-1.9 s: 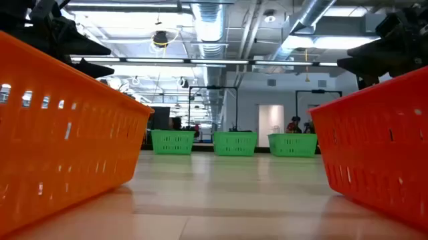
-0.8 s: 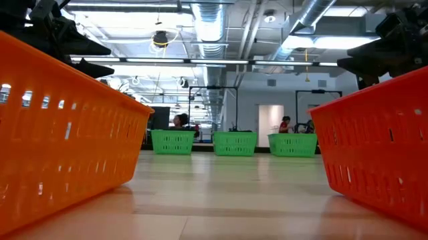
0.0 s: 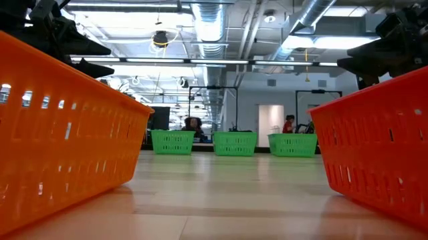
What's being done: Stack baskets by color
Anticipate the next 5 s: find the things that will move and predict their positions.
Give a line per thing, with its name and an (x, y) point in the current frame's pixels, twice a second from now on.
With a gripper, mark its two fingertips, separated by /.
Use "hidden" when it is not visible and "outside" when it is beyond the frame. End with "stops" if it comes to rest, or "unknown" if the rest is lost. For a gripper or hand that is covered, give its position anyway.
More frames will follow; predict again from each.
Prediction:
green plastic basket: (293, 145) (293, 145) (293, 145) (293, 145) (293, 145) (293, 145) (293, 145) (293, 145) (277, 103) (243, 101) (233, 114)
robot's left gripper: (113, 70)/(110, 54) (113, 71)/(111, 54) (111, 79)/(115, 60) (116, 37)/(112, 16) (129, 27)/(138, 9) (140, 69)/(153, 59) (135, 102)/(148, 93) (133, 111)/(147, 102) stops
robot's right gripper: (349, 55)/(338, 66) (340, 56)/(333, 68) (338, 47)/(334, 66) (341, 7)/(334, 28) (314, 30)/(320, 38) (298, 79)/(311, 83) (303, 123)/(318, 128) (309, 144)/(317, 146) (290, 103)/(291, 103) (251, 104)/(251, 104) (247, 121)/(248, 121)

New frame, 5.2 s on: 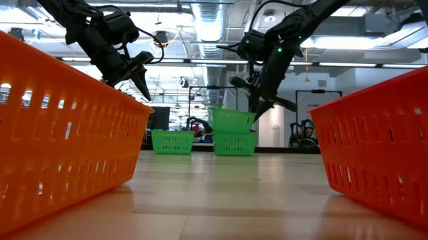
green plastic basket: (231, 120) (234, 124) (236, 127) (236, 132) (235, 139) (235, 141) (235, 141) (235, 141) (235, 141) (242, 141) (250, 142)
green plastic basket: (235, 143) (235, 143) (236, 143) (236, 143) (236, 143) (236, 143) (236, 143) (236, 143) (236, 143) (242, 143) (250, 143)
green plastic basket: (173, 142) (173, 142) (173, 142) (173, 142) (173, 142) (173, 142) (173, 142) (173, 142) (173, 142) (173, 139) (183, 128)
robot's right gripper: (248, 124)/(250, 124) (251, 127)/(253, 127) (253, 127)/(255, 128) (251, 127)/(256, 129) (249, 125)/(259, 129) (248, 112)/(257, 116) (198, 96)/(207, 103) (188, 119)/(201, 124) (192, 119)/(205, 124) (189, 135)/(201, 139) (194, 124)/(195, 124)

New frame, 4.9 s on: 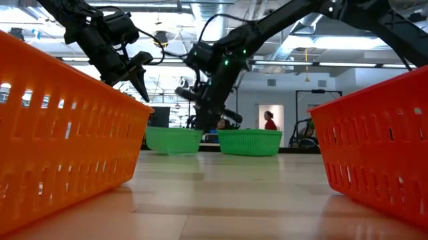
green plastic basket: (173, 140) (221, 79) (249, 85) (248, 116) (251, 118) (252, 122) (253, 124) (254, 128) (254, 137) (253, 139) (251, 139)
robot's right gripper: (196, 134)/(197, 135) (239, 75)/(239, 75) (269, 85)/(269, 85) (268, 113)/(268, 114) (271, 115)/(271, 116) (272, 117)/(273, 118) (274, 118)/(275, 119) (274, 119)/(276, 121) (274, 120)/(277, 122) (303, 122)/(307, 122) (295, 141)/(299, 141)

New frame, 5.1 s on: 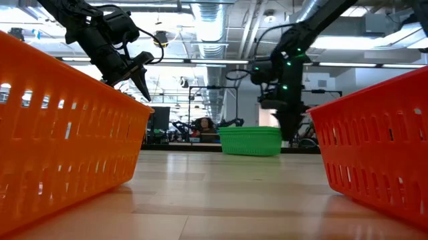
green plastic basket: (251, 141) (211, 141) (202, 140) stops
green plastic basket: (251, 143) (211, 143) (202, 142) stops
green plastic basket: (251, 139) (211, 139) (202, 138) stops
robot's right gripper: (287, 140)/(291, 140) (219, 128)/(224, 130) (219, 62)/(223, 66) outside outside outside outside outside outside outside outside

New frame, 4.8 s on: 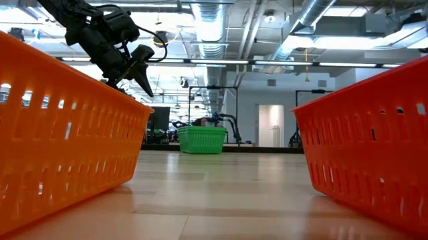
red plastic basket: (372, 147) (372, 147) (372, 147) (372, 147) (370, 147) (367, 146) (365, 145) stops
red plastic basket: hidden (395, 28) (411, 23) hidden hidden hidden hidden hidden hidden hidden hidden
robot's right gripper: outside outside outside outside outside outside outside outside outside outside/(359, 27) (316, 51)/(314, 73)

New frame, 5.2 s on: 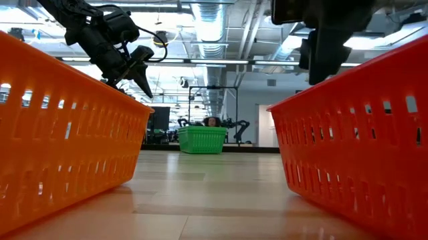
red plastic basket: (362, 145) (362, 145) (357, 143) (327, 85) (344, 3) (416, 3) hidden hidden hidden hidden hidden
robot's right gripper: (323, 59)/(316, 82) (355, 95)/(330, 122) (371, 150)/(352, 157) (295, 104)/(294, 105) outside outside outside outside outside outside outside

